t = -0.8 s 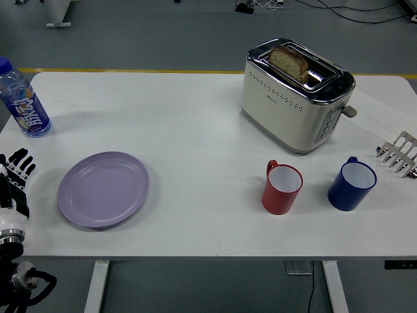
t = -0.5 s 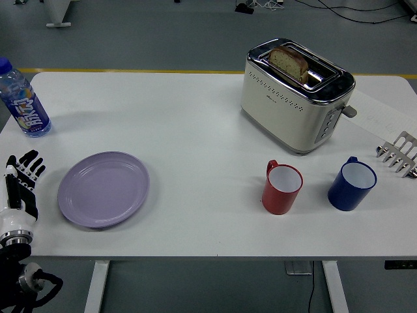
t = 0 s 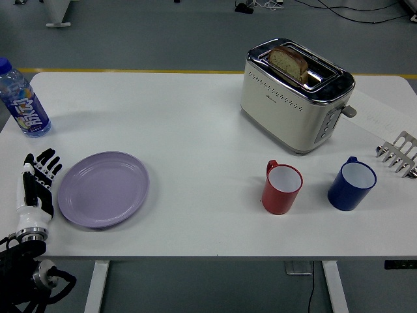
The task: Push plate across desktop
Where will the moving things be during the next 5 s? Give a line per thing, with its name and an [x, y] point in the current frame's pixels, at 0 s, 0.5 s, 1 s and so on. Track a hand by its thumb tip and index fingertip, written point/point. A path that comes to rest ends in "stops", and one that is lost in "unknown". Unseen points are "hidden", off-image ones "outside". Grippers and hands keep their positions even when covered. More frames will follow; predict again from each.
purple plate: [104, 190] [111, 187] [123, 184] [138, 182] [159, 186] [178, 192] [191, 199] [201, 202] stops
black and white robot hand: [30, 155]/[51, 149] [46, 153]/[66, 147] [60, 150]/[80, 144] [77, 147]/[96, 142] [100, 147]/[119, 142] [119, 149]/[138, 143] [132, 151]/[152, 147] [141, 151]/[162, 146] [139, 142]/[159, 137] [118, 124]/[140, 122] [60, 116]/[83, 114]

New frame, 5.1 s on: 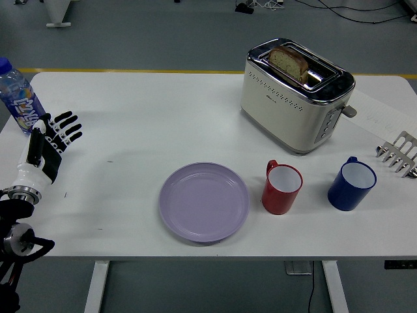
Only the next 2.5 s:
black and white robot hand: [48, 115]/[70, 113] [0, 122]/[21, 118] outside outside outside outside

